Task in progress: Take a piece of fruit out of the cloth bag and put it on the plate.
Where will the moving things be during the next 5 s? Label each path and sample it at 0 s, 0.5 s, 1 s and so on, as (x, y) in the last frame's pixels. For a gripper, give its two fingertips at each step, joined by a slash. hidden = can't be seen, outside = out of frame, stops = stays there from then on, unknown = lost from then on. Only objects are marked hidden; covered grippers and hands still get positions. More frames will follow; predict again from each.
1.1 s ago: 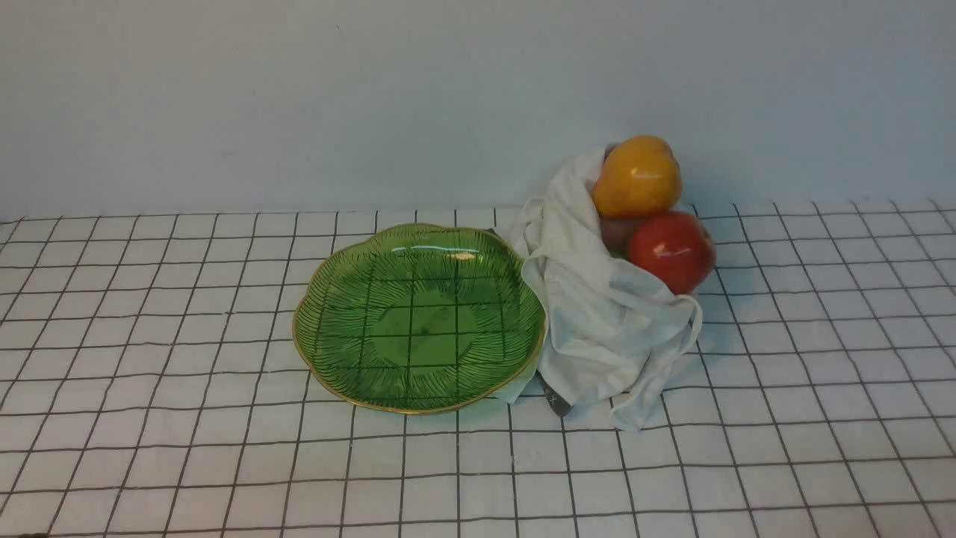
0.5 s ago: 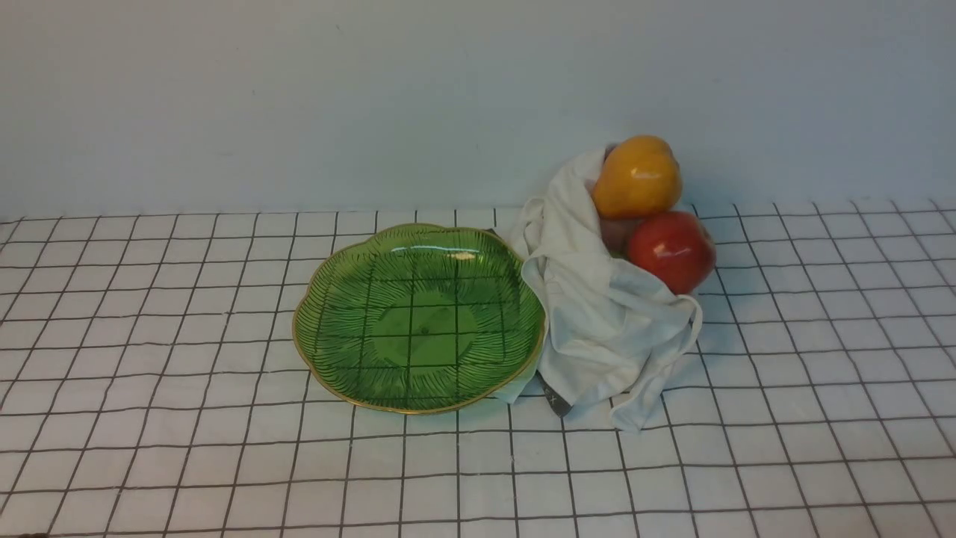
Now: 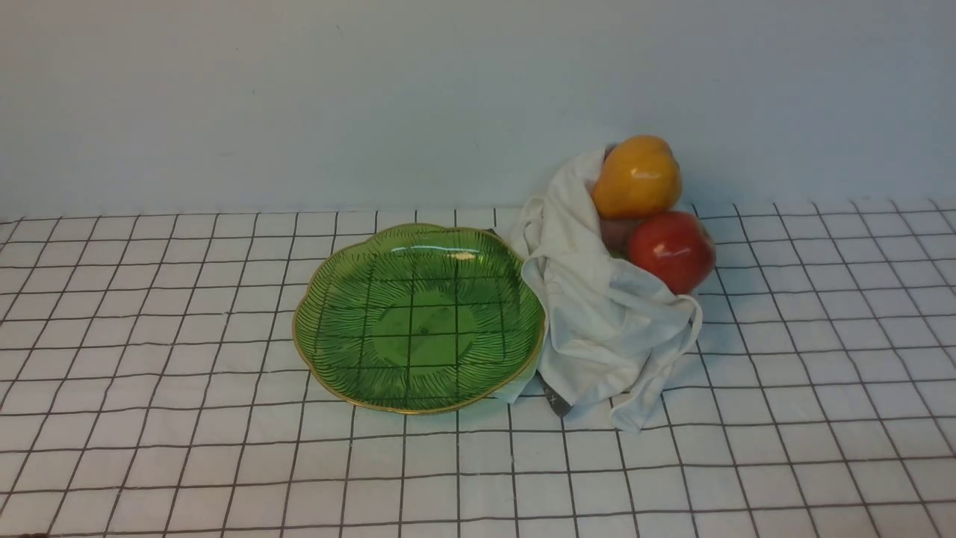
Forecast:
yellow-orange pear: (638, 178) (638, 178) (638, 178) (638, 178) (636, 179) (634, 180) (632, 181) (577, 220) (518, 262) (460, 304) (451, 312)
robot's right gripper: outside outside outside outside (751, 224)/(790, 223) (627, 156)/(690, 155) (619, 176)/(669, 171) (625, 154)/(671, 143) (532, 147)/(577, 137) (451, 273)/(507, 255) (568, 9)/(596, 11)

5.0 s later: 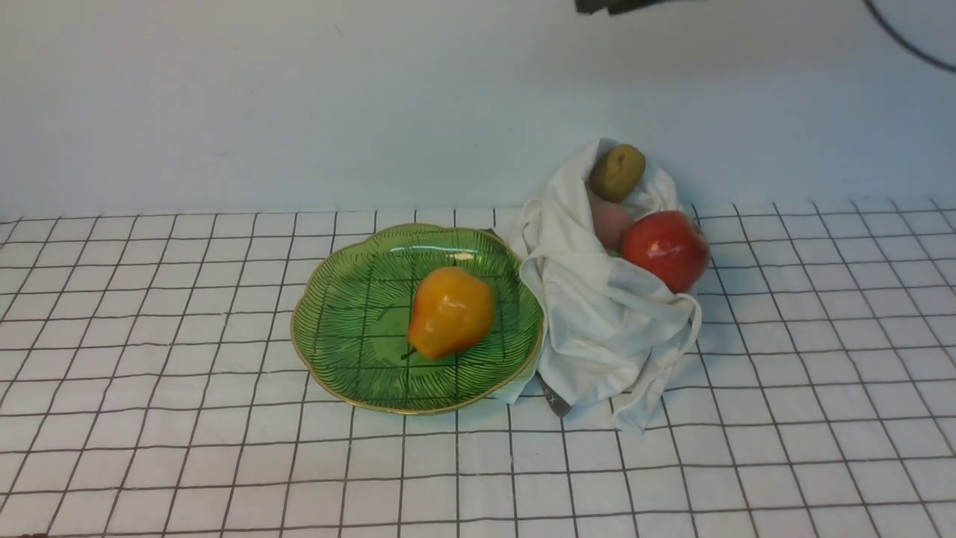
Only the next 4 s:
robot's right gripper: outside/(605, 1) (911, 128)/(911, 128) outside outside outside outside stops

